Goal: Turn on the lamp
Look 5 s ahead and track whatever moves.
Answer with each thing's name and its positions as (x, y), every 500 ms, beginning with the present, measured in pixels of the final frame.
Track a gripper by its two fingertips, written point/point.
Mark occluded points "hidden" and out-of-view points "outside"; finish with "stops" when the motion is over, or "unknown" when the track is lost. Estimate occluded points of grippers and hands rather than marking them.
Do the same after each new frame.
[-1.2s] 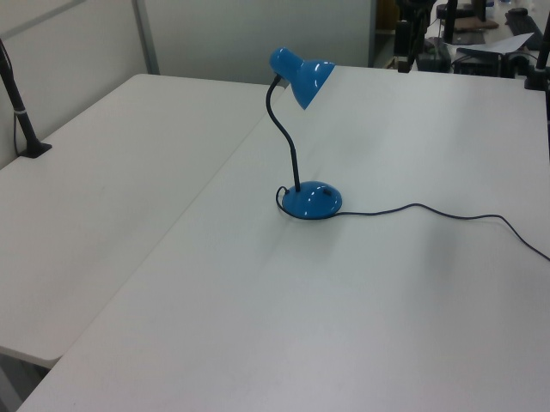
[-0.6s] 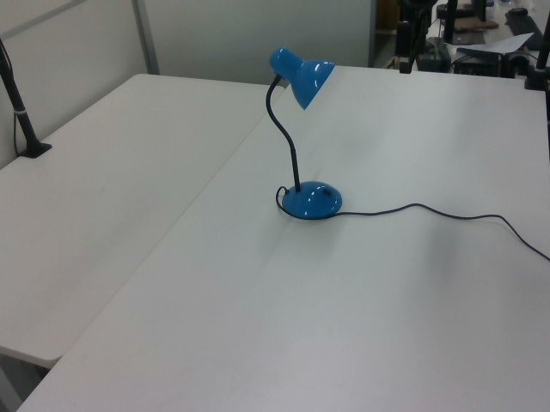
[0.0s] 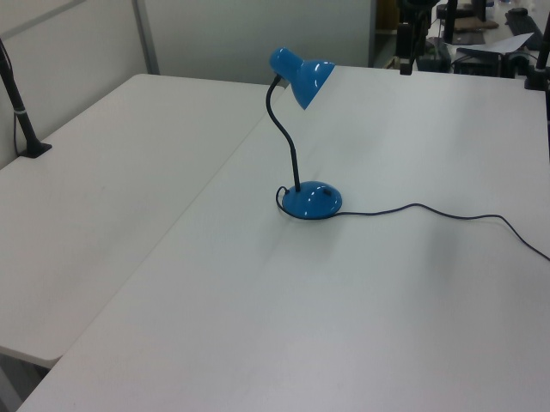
gripper: (419, 56)/(407, 74) (413, 71)/(411, 74) (412, 72)/(412, 73) (407, 85)/(407, 86) (374, 133)/(374, 134) (352, 165)/(351, 166) (330, 184)/(330, 185) (326, 191)/(325, 192) (326, 190)/(325, 191) (322, 189)/(322, 190) (321, 190)/(321, 190)

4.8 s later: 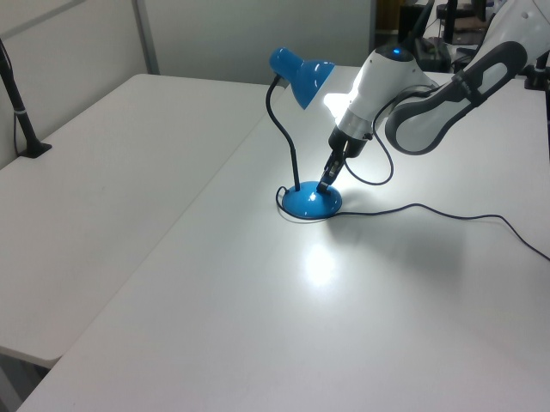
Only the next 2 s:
gripper: (321, 190)/(321, 190) (321, 186)/(320, 187) (355, 166)/(354, 168) (392, 135)/(390, 140) (404, 85)/(395, 101)

